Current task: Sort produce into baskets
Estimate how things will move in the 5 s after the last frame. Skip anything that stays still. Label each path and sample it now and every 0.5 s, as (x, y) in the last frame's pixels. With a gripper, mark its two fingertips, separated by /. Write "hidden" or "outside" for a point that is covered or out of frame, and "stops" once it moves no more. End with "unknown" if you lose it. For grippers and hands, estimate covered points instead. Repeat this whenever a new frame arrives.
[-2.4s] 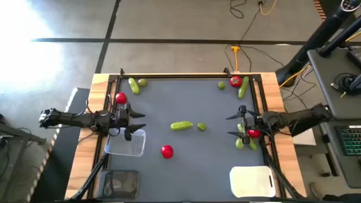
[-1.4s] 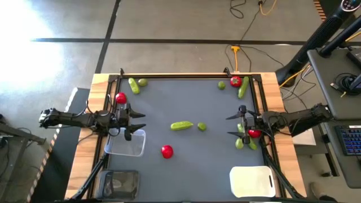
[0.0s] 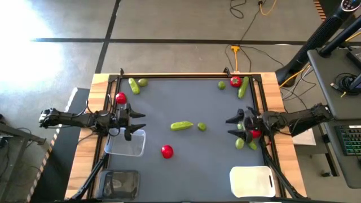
small green lime: (202, 126) (202, 126) (202, 126) hidden hidden hidden hidden hidden hidden hidden (245, 184)
robot's right gripper: (227, 132)/(225, 124) (223, 116)/(224, 119) (216, 111)/(219, 113) (203, 129)/(208, 120) (198, 132)/(202, 122) (200, 130)/(205, 123) (209, 123)/(212, 119) (237, 168)/(243, 166) (246, 187)/(252, 185) (244, 188)/(254, 185) (234, 155)/(246, 156)

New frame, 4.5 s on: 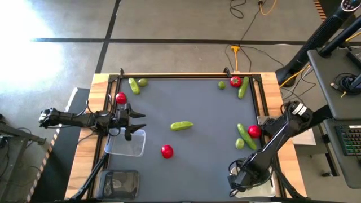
light green lime: (240, 144) (240, 144) hidden hidden (232, 161) hidden hidden hidden hidden (253, 174) (253, 174)
robot's right gripper: (244, 188)/(254, 185) (234, 155)/(246, 156) (234, 144)/(244, 146) (232, 139)/(238, 141) (222, 156)/(228, 156) (252, 180)/(259, 180) (251, 178)/(260, 176) (245, 176)/(255, 175) (207, 131)/(215, 130) (211, 85)/(219, 82) (213, 85)/(221, 82)

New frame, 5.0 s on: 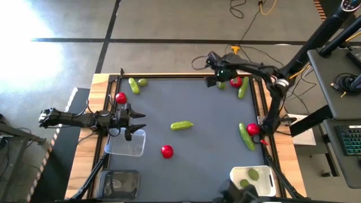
small green lime: (222, 85) (223, 85) (223, 84) (222, 104) hidden hidden hidden hidden (240, 175) stops
robot's left gripper: (146, 117)/(146, 125) (146, 117)/(146, 125) (146, 117)/(146, 125) (146, 117)/(146, 125) (146, 117)/(146, 125) (146, 117)/(146, 125) (145, 112)/(144, 117) (142, 100)/(145, 105) (144, 89)/(149, 93) (139, 81)/(145, 86) (139, 79)/(146, 84)
robot's right gripper: (213, 85)/(221, 82) (218, 84)/(228, 83) (219, 86)/(225, 84) (217, 100)/(221, 98) (243, 170)/(249, 168) (243, 179)/(248, 177) (240, 178)/(248, 174) (231, 165)/(243, 162) (221, 136)/(233, 133) (216, 127)/(227, 120) (214, 120)/(225, 110)

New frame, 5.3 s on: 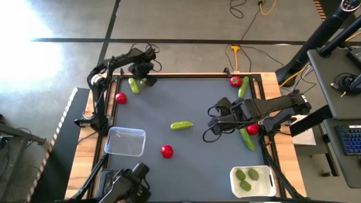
light green lime: (144, 82) (143, 82) (142, 79) (162, 90) (182, 122) (188, 136) (191, 144) (192, 144) (192, 144) hidden hidden
robot's left gripper: (140, 80)/(147, 84) (140, 79)/(146, 83) (140, 80)/(142, 82) (160, 85)/(161, 88) (182, 125)/(183, 129) (189, 139)/(189, 143) (188, 141)/(190, 148) (173, 136)/(174, 144) (163, 140)/(166, 147) (163, 141)/(166, 148) (167, 132)/(168, 140)
robot's right gripper: (214, 119)/(226, 110) (213, 118)/(225, 110) (212, 121)/(224, 113) (213, 123)/(224, 113) (218, 143)/(227, 132) (216, 161)/(223, 150) (209, 163)/(212, 149) (200, 153)/(202, 139) (194, 149)/(193, 136) (191, 152)/(191, 141) (193, 147)/(194, 141)

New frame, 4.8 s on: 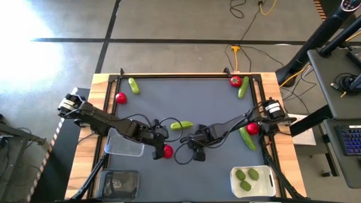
light green cucumber: (182, 125) (182, 125) (182, 125) (182, 125) (182, 125) (182, 125) (182, 125) (182, 125) (182, 125) (182, 125) (174, 128)
robot's left gripper: (166, 136)/(167, 144) (167, 126)/(167, 134) (173, 125)/(173, 133) (172, 127)/(171, 135) (173, 127)/(172, 135) (174, 129)/(173, 137) (170, 130)/(169, 137) (170, 129)/(169, 137) (167, 132)/(165, 139) (169, 133)/(167, 140) (171, 130)/(169, 138)
robot's right gripper: (193, 149)/(194, 142) (212, 157)/(214, 151) (263, 198)/(267, 193) (266, 190)/(271, 183) (251, 189)/(258, 181) (232, 147)/(240, 142) (246, 150)/(256, 144) (246, 147)/(251, 144) (220, 135)/(223, 131) (206, 136)/(207, 131) (195, 138)/(195, 132)

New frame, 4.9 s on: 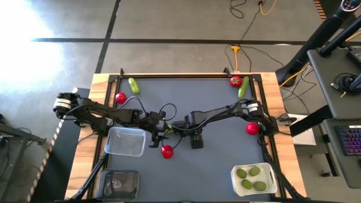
light green cucumber: (174, 128) (174, 128) (173, 129) (174, 128) (173, 128) (161, 126) (135, 129) (129, 134) (126, 135) stops
robot's left gripper: (171, 131)/(169, 138) (172, 130)/(170, 138) (175, 129)/(174, 136) (175, 123)/(175, 132) (173, 126)/(173, 134) (160, 123)/(159, 128) (129, 132)/(129, 138) (125, 135)/(124, 141) (130, 129)/(130, 138) (167, 124)/(165, 135) (178, 132)/(177, 141)
robot's right gripper: (196, 137)/(196, 132) (193, 146)/(191, 138) (191, 144)/(193, 132) (192, 150)/(196, 138) (193, 150)/(197, 138) (191, 141)/(195, 131) (183, 124)/(186, 115) (183, 123)/(186, 114) (183, 126)/(186, 117) (196, 136)/(201, 127) (202, 154)/(207, 142)

